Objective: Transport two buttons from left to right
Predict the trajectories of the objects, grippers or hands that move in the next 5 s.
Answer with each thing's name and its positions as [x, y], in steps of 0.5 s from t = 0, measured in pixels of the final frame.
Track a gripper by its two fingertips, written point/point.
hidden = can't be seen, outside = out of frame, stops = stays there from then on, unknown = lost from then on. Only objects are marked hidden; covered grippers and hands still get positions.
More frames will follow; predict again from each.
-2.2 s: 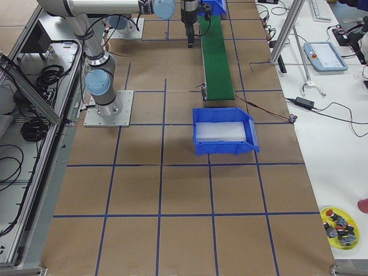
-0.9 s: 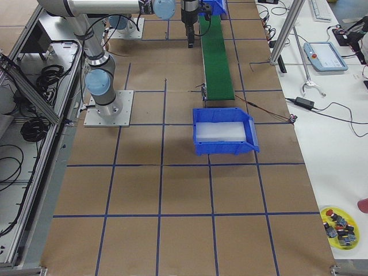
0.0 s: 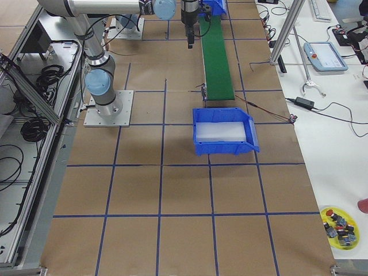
robot's left gripper: outside outside outside outside outside/[200, 4] [198, 2]/[198, 7] [198, 3]/[198, 9] [198, 6]/[198, 8] outside outside outside

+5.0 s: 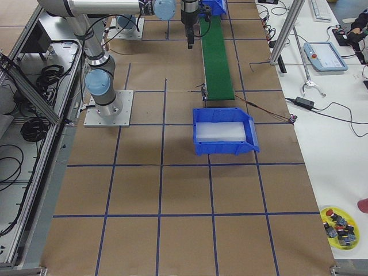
yellow push button: hidden [215, 13] [214, 16] [213, 21] [213, 23] [213, 25] [214, 27] [214, 29] [214, 31] [214, 32] [214, 34]
robot's left gripper: outside [216, 4]/[217, 7] [217, 16]/[217, 18] [215, 20]/[215, 23] [215, 14]/[216, 21] outside/[216, 7] outside outside outside outside outside/[209, 3]

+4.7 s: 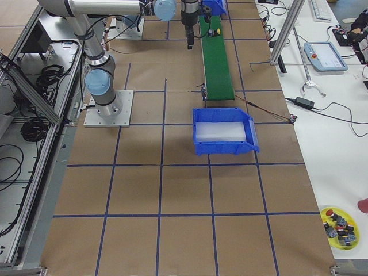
yellow push button: [214, 33] [214, 35] [215, 37] [215, 40] [215, 42] [216, 44] [216, 46] [216, 48] [217, 50] [217, 52] [217, 53]
robot's left gripper: outside [209, 1]/[210, 7] [209, 4]/[209, 10] [208, 6]/[208, 9] [208, 3]/[209, 6] outside outside outside [215, 2]/[215, 5] [216, 11]/[217, 15] [214, 18]/[215, 21]
robot's right gripper: [188, 38]/[190, 49] [188, 38]/[190, 49] [188, 38]/[190, 49] [188, 38]/[190, 49] [188, 38]/[190, 49] [188, 38]/[190, 49] [188, 38]/[190, 49] [191, 37]/[193, 48] [195, 36]/[197, 47] [197, 38]/[200, 49] [200, 43]/[203, 54]

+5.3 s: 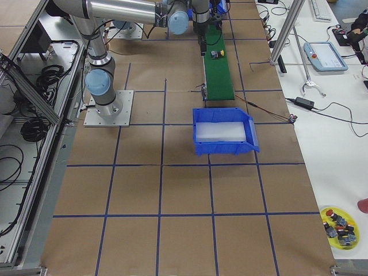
yellow push button: [217, 55] [218, 58] [218, 59] [218, 61] [219, 63] [220, 67] [220, 68] [220, 70] [221, 72] [220, 88] [220, 104]
robot's left gripper: [212, 20]/[212, 23] [211, 19]/[211, 23] [211, 15]/[212, 22] [209, 4]/[210, 11] outside/[204, 2] outside/[200, 0] stops
robot's right gripper: [203, 45]/[205, 56] [209, 47]/[210, 58] [211, 49]/[212, 61] [213, 52]/[214, 63] [214, 56]/[215, 67] [215, 59]/[216, 70] [216, 63]/[217, 74] [216, 66]/[217, 77] [217, 71]/[217, 76] [224, 69]/[225, 74] [224, 92]/[225, 98]

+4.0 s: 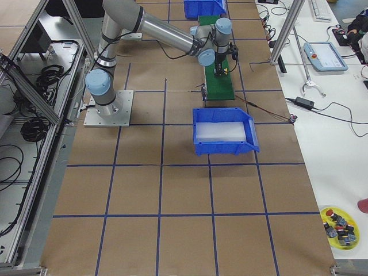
yellow push button: [221, 72] [220, 88] [220, 104] [219, 117] [216, 124] [213, 131] [212, 134] stops
red push button: hidden hidden hidden [214, 38] [214, 39] [214, 41] [215, 43] [215, 45] [215, 46] [216, 48] [216, 50]
robot's right gripper: [217, 71]/[217, 76] [224, 69]/[225, 74] [223, 92]/[225, 98] [213, 116]/[214, 123] [208, 127]/[209, 134] [208, 132]/[208, 138] [209, 127]/[210, 139] [216, 116]/[219, 131] [224, 82]/[226, 96] [223, 53]/[224, 66] [218, 48]/[218, 60]

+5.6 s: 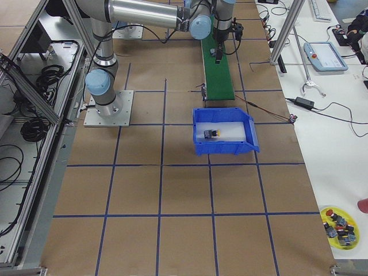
red push button: [217, 52] [217, 54] [217, 56] [218, 58] [218, 60] [218, 62] [219, 64] [219, 66] [220, 69] [220, 71] [220, 74]
robot's right gripper: [217, 51]/[217, 62] [217, 53]/[218, 65] [218, 58]/[219, 68] [222, 58]/[223, 69] [221, 59]/[222, 70] [221, 60]/[222, 71] [221, 60]/[222, 72] [221, 62]/[222, 73] [222, 63]/[222, 75] [222, 65]/[223, 77] [222, 68]/[223, 79]

